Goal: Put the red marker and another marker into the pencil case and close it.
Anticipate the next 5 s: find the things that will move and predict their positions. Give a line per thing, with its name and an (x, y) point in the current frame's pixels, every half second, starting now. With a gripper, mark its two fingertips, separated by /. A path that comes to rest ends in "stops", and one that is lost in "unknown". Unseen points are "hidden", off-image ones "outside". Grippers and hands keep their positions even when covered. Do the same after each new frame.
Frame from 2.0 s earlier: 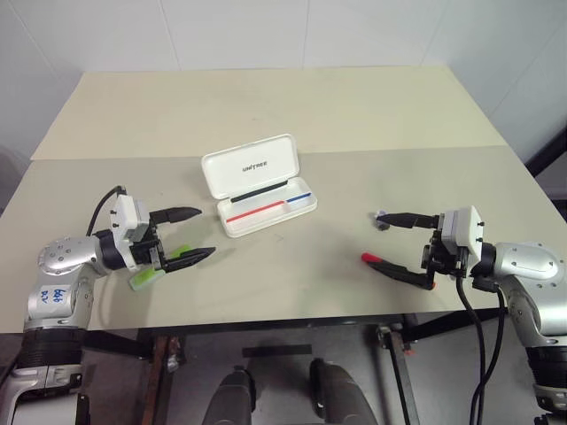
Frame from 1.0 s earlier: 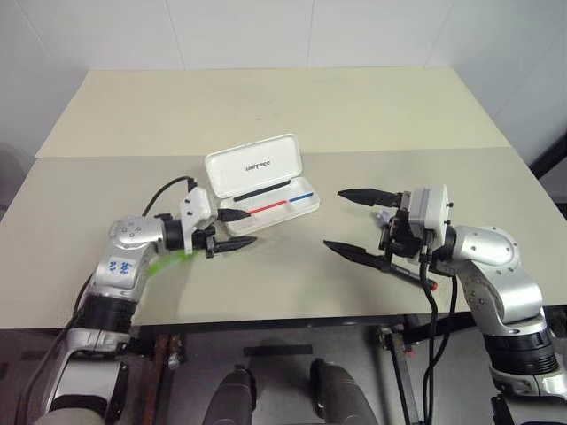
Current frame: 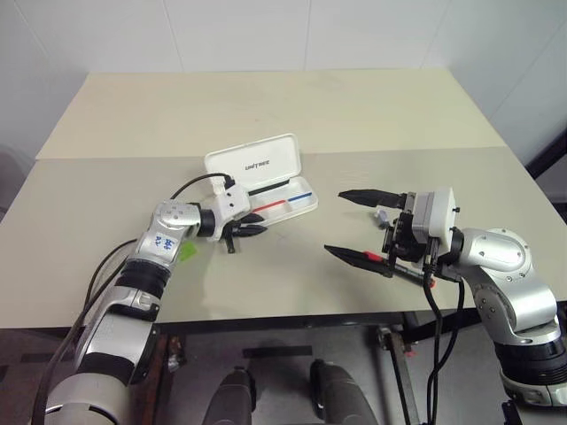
white pencil case: (260, 186) (264, 188) (284, 208) (287, 216) (286, 217) (284, 217) stops
left gripper: (265, 220)/(268, 228) (263, 221)/(267, 228) (270, 246)/(272, 253) (274, 256)/(276, 264) (281, 249)/(281, 270) (282, 235)/(281, 270) (268, 220)/(267, 267) (226, 209)/(230, 254) (216, 212)/(220, 255) (213, 215)/(218, 258) (214, 219)/(219, 261)
right gripper: (338, 194)/(323, 246) (337, 177)/(322, 233) (338, 172)/(322, 228) (337, 172)/(321, 228) (350, 188)/(334, 239) (371, 214)/(356, 257) (391, 239)/(377, 275) (384, 256)/(376, 283) (363, 259)/(368, 268) (354, 248)/(353, 257) (379, 254)/(370, 284)

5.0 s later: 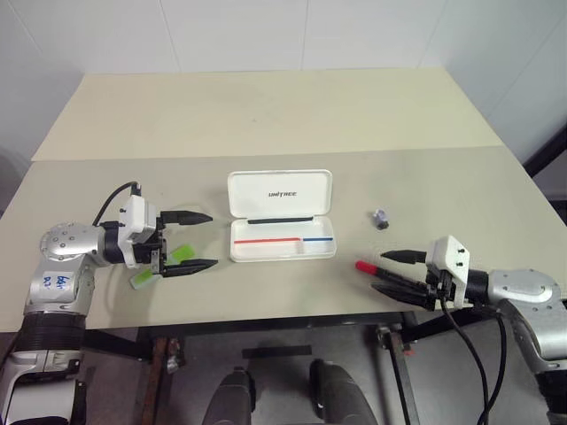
red-capped black marker: (393, 279) (389, 282) (366, 238) (302, 224) (280, 233) stops
green highlighter: (161, 267) (161, 267) (161, 267) (161, 267) (161, 267) (161, 267) (161, 267) (162, 266) (172, 262) (209, 251) (246, 240)
left gripper: (214, 219)/(219, 261) (214, 216)/(220, 259) (214, 218)/(220, 261) (209, 221)/(216, 264) (208, 224)/(216, 266) (193, 229)/(205, 269) (159, 240)/(176, 276) (156, 250)/(172, 278) (173, 255)/(181, 268) (211, 243)/(217, 259) (249, 232)/(252, 250)
right gripper: (379, 254)/(370, 284) (381, 273)/(377, 288) (359, 232)/(356, 243) (297, 216)/(295, 228) (273, 219)/(271, 236) (281, 207)/(280, 252) (322, 223)/(322, 274) (332, 226)/(330, 277) (330, 223)/(327, 275) (333, 225)/(328, 275) (336, 227)/(328, 276)

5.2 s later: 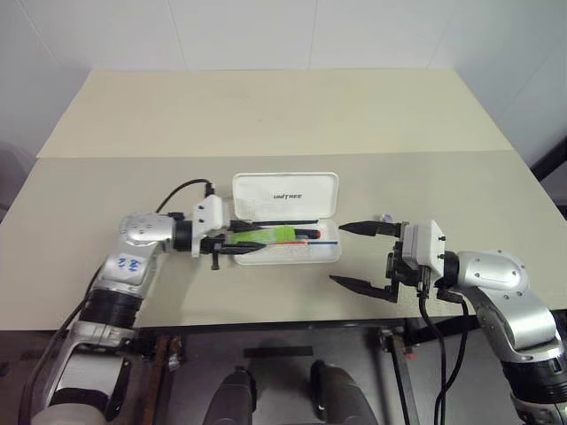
green highlighter: (261, 236) (271, 247) (270, 253) (270, 253) (269, 253) stops
small purple eraser: (381, 220) (381, 220) (381, 220) (381, 220) (380, 220) (378, 220) (371, 218) (340, 236) (328, 242) (321, 246) (315, 249)
left gripper: (264, 228)/(267, 246) (276, 232)/(276, 253) (276, 232)/(275, 262) (278, 228)/(277, 268) (272, 221)/(270, 264) (251, 210)/(251, 254) (247, 207)/(248, 252) (243, 212)/(245, 255) (241, 215)/(243, 257) (241, 218)/(243, 258) (240, 220)/(243, 259)
right gripper: (338, 228)/(329, 276) (346, 225)/(332, 274) (349, 219)/(331, 265) (378, 209)/(350, 240) (411, 209)/(376, 218) (390, 212)/(365, 216) (369, 210)/(358, 215) (332, 230)/(329, 239) (318, 223)/(316, 242) (310, 209)/(308, 240) (302, 195)/(300, 237)

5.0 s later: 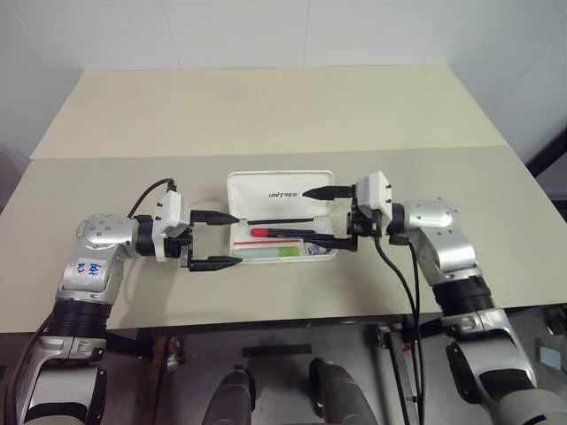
white pencil case: (282, 216) (282, 216) (282, 216) (282, 216) (282, 216) (282, 217) (282, 225) (282, 234) (283, 240) stops
left gripper: (240, 220)/(243, 259) (242, 237)/(242, 241) (250, 248)/(251, 252) (246, 241)/(246, 244) (217, 214)/(218, 218) (221, 194)/(223, 198) (236, 199)/(237, 203) (257, 221)/(258, 224) (273, 236)/(274, 240) (272, 230)/(273, 236) (251, 216)/(256, 236)
right gripper: (302, 195)/(300, 237) (323, 208)/(316, 249) (326, 199)/(316, 241) (325, 198)/(315, 240) (321, 197)/(311, 239) (321, 197)/(310, 239) (321, 197)/(310, 239) (326, 206)/(316, 248) (329, 211)/(318, 253) (329, 212)/(316, 254) (333, 214)/(322, 256)

